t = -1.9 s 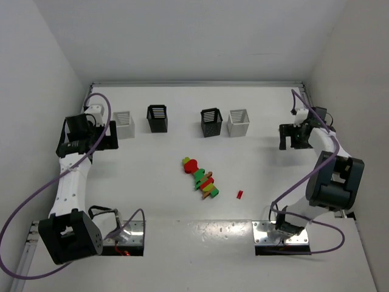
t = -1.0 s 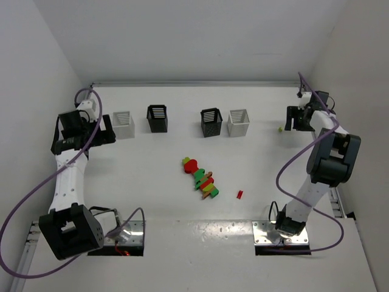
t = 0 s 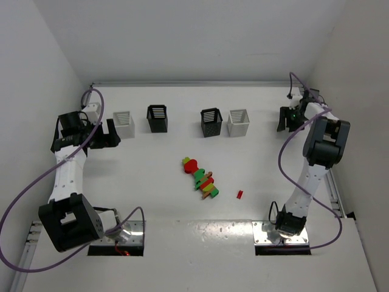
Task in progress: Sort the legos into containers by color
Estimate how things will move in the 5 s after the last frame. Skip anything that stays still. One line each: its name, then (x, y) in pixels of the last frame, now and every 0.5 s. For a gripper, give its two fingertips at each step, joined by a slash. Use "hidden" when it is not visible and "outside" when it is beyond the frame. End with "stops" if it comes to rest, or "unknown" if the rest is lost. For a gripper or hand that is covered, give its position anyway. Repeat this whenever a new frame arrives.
robot's right gripper: (278, 131)/(289, 131) (278, 129)/(285, 129) (281, 130)/(282, 130) (267, 109)/(269, 109) (239, 109)/(240, 109) (237, 109)/(240, 109) (235, 111)/(242, 109) (240, 117)/(244, 115) (242, 142)/(248, 134) (249, 193)/(243, 176) (247, 201)/(236, 190)

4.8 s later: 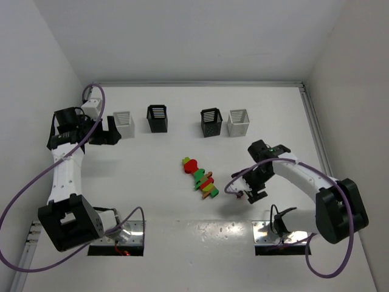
small flat red lego: (240, 195) hidden hidden hidden hidden (201, 122) (209, 112) hidden hidden hidden hidden
robot's right gripper: (249, 201)/(239, 186) (242, 199)/(233, 191) (240, 199)/(233, 193) (239, 197)/(236, 195) (215, 167)/(214, 164) (200, 122)/(202, 120) (208, 112)/(210, 110) (208, 112)/(213, 108) (208, 135)/(212, 130) (201, 166)/(205, 161) (194, 169)/(203, 162)

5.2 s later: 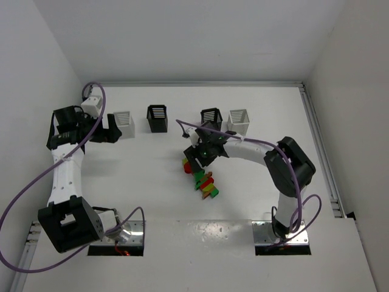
lime lego brick: (186, 161) (189, 162) (185, 159) (180, 155) (172, 156) (169, 154) (167, 152) (164, 150) (162, 147) stops
red oval lego: (191, 165) (194, 167) (190, 163) (185, 159) (178, 159) (176, 157) (174, 154) (171, 152) (169, 149) stops
multicolored lego stack: (206, 184) (209, 186) (212, 188) stops
robot's left gripper: (101, 130)/(121, 133) (105, 135)/(124, 138) (135, 139)/(146, 144) (161, 146)/(168, 149) (166, 151)/(170, 150) (168, 151)/(170, 150) (168, 152)/(169, 151) (160, 148)/(161, 147) (159, 148)/(161, 148) stops
robot's right gripper: (192, 171)/(202, 163) (195, 173)/(200, 168) (194, 166)/(197, 161) (195, 166)/(197, 159) (184, 166)/(186, 159) (184, 162)/(185, 155) (184, 162)/(186, 155) (198, 170)/(200, 163) (209, 117)/(215, 112) (212, 119)/(217, 115) (210, 113)/(217, 109)

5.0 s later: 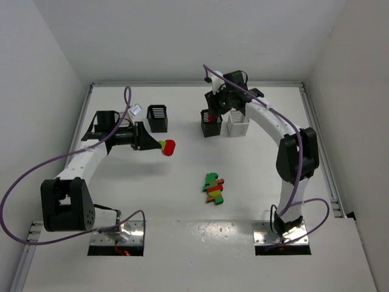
lime lego brick: (162, 146) (163, 146) (169, 150) (170, 152) (168, 151) (166, 149) (161, 141) (161, 138) (164, 140) (171, 145) (179, 160)
red oval lego: (169, 148) (171, 148) (176, 154) (177, 155) (179, 157) (180, 160) (200, 134) (213, 113) (213, 114) hidden hidden
robot's left gripper: (159, 145)/(162, 145) (161, 145)/(163, 146) (167, 150)/(167, 151) (168, 151)/(169, 152) (168, 151)/(169, 153) (166, 150)/(167, 152) (156, 135)/(158, 137) (159, 136)/(162, 139) (160, 137)/(164, 139) (169, 143)/(170, 146) (177, 159)/(177, 161)
robot's right gripper: (210, 113)/(217, 108) (199, 126)/(205, 119) (192, 147)/(191, 143) (187, 151)/(186, 147) (180, 158)/(180, 154) (181, 158)/(181, 155) (204, 154)/(206, 150) (213, 110)/(218, 106) (213, 115)/(220, 109) (206, 139)/(207, 125) (195, 157)/(190, 139)

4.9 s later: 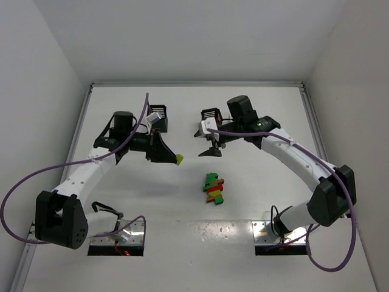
lime lego brick: (179, 159) (179, 161) (181, 163) (188, 166) (204, 154) (226, 128) (236, 117) hidden hidden hidden hidden
robot's left gripper: (177, 158)/(177, 160) (178, 160)/(178, 162) (178, 161)/(178, 163) (178, 161)/(179, 164) (154, 132)/(167, 139) (127, 109)/(149, 115) (126, 111)/(148, 117) (128, 112)/(149, 119) (130, 113)/(151, 119) (132, 115)/(153, 122) (128, 117)/(150, 122)
robot's right gripper: (198, 155)/(194, 137) (186, 170)/(178, 152) (181, 167)/(176, 158) (181, 166)/(178, 160) (207, 157)/(207, 152) (232, 119)/(236, 116) (238, 119)/(242, 117) (239, 117)/(245, 114) (217, 157)/(223, 152) (220, 177)/(222, 168) (217, 184)/(222, 179)

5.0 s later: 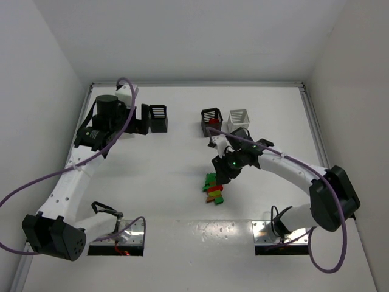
multicolored lego stack: (213, 189) (213, 189) (213, 189) (211, 189) (209, 189) (209, 189) (209, 189) (209, 189) (209, 189) (206, 189) (204, 188)
robot's left gripper: (128, 117)/(150, 122) (124, 116)/(146, 120) (122, 122)/(144, 126) (120, 123)/(143, 128) (120, 124)/(142, 129) (121, 124)/(144, 129) (122, 124)/(144, 129) (122, 125)/(145, 131) (122, 125)/(145, 131) (123, 126)/(145, 132) (126, 129)/(147, 135)
robot's right gripper: (217, 184)/(222, 179) (214, 186)/(227, 181) (208, 180)/(226, 173) (201, 181)/(220, 174) (204, 183)/(220, 173) (218, 182)/(217, 175) (224, 189)/(221, 183) (224, 182)/(219, 173) (219, 182)/(215, 174) (216, 182)/(213, 176) (211, 180)/(210, 179)

